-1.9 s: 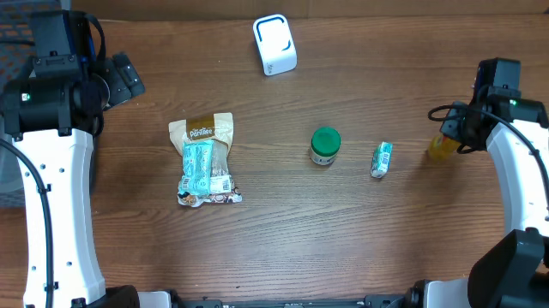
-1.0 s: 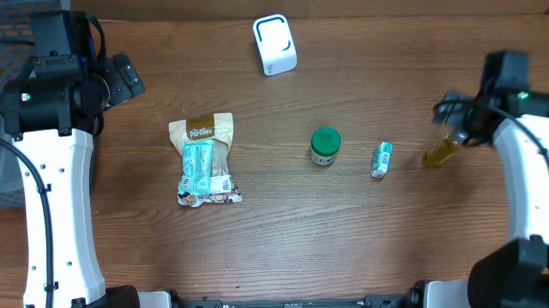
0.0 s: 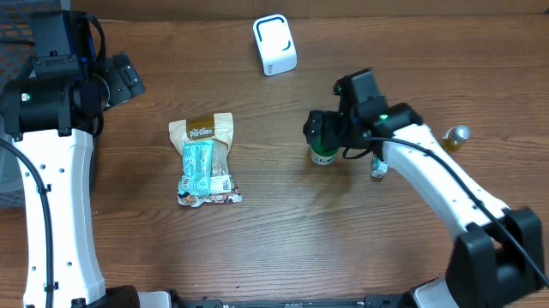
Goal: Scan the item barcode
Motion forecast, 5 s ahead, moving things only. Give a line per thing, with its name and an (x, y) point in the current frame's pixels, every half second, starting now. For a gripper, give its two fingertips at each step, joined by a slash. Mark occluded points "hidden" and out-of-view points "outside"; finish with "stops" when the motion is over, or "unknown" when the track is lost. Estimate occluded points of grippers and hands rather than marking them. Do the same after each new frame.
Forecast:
jar with green lid: (324, 145) (324, 145) (324, 145) (323, 155) (321, 165) (322, 168) (323, 168) (326, 170) (330, 172) stops
robot's right gripper: (307, 131)/(345, 134) (307, 135)/(345, 142) (301, 116)/(338, 124) (316, 123)/(327, 126) (317, 140)/(329, 143) (290, 143)/(302, 144) (285, 155)/(295, 155) (304, 179)/(317, 178) (307, 162)/(344, 161) (318, 162)/(360, 166) (312, 164)/(353, 167)

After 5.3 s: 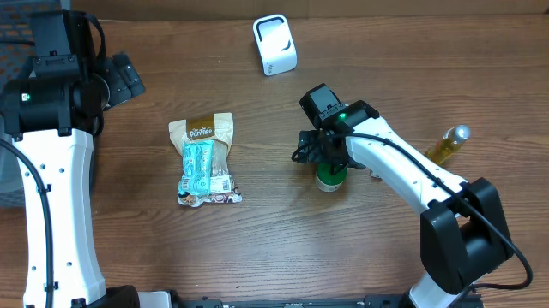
robot's right gripper: (307, 155)/(348, 159) (309, 159)/(350, 161) (313, 160)/(347, 162) (320, 166)/(348, 168) (316, 163)/(348, 164) (316, 170)/(350, 169) (318, 176)/(349, 175) (319, 175)/(349, 175) (319, 177)/(348, 176) (319, 178)/(349, 177) (323, 180)/(348, 180)

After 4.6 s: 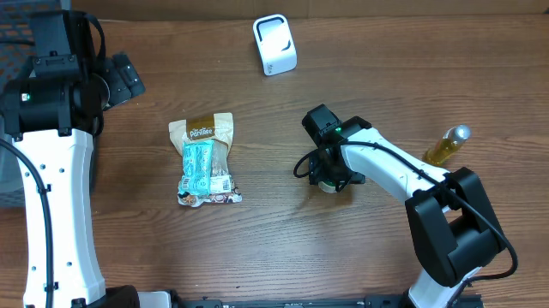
jar with green lid: (331, 173) (336, 176) (315, 183) (301, 202) (313, 189) (319, 183) (321, 180) (321, 178) (320, 176) stops
robot's right gripper: (319, 178)/(349, 177) (325, 180)/(349, 179) (301, 187)/(326, 190) (280, 202)/(306, 212) (300, 183)/(326, 185) (305, 178)/(330, 180) (308, 181)/(332, 182) (298, 172)/(338, 173) (302, 172)/(338, 172) (308, 176)/(339, 176) (305, 174)/(343, 175)

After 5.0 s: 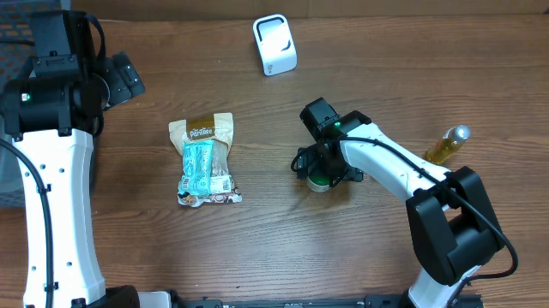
jar with green lid: (319, 173) (319, 173) (319, 173) (322, 175) (326, 171) (327, 171) (327, 172) (329, 174) (321, 187) (301, 203) (291, 206)
robot's right gripper: (305, 174)/(343, 175) (302, 176)/(334, 176) (306, 180)/(336, 179) (309, 179)/(332, 179) (316, 174)/(340, 178) (310, 172)/(345, 181) (310, 172)/(343, 176) (316, 175)/(341, 178) (307, 189)/(331, 193) (283, 203)/(306, 212) (274, 206)/(295, 218)

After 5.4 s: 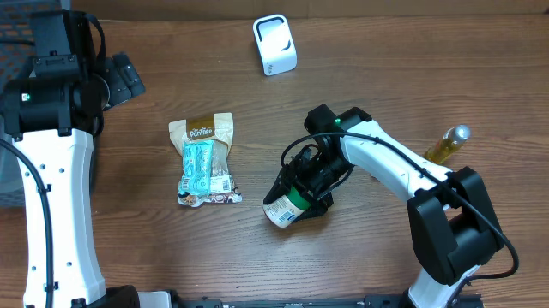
jar with green lid: (287, 207) (287, 207) (285, 207) (284, 207) (282, 193) (276, 126) (270, 59) (267, 6) (279, 9) (276, 20) (277, 24)
robot's right gripper: (269, 205)/(289, 219) (269, 205)/(289, 219) (269, 206)/(290, 221) (265, 204)/(284, 221) (269, 203)/(289, 219) (274, 132)/(292, 141) (267, 14)/(289, 17) (257, 13)/(280, 9) (273, 13)/(296, 11) (266, 22)/(288, 19) (267, 30)/(289, 27)

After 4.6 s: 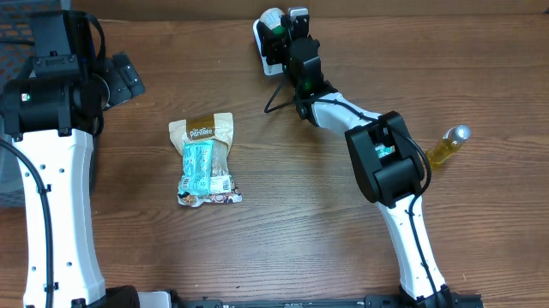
jar with green lid: (274, 22) (278, 25) (361, 77) (396, 107) (398, 117) (399, 121) (400, 124) (401, 127) (401, 130) (402, 129) (402, 121)
robot's right gripper: (266, 25)/(287, 22) (272, 27)/(295, 24) (366, 84)/(393, 88) (388, 104)/(413, 110) (392, 113)/(416, 120) (391, 118)/(415, 124) (391, 120)/(415, 127) (393, 124)/(417, 131) (393, 125)/(417, 132) (392, 125)/(419, 132) (388, 100)/(427, 111)

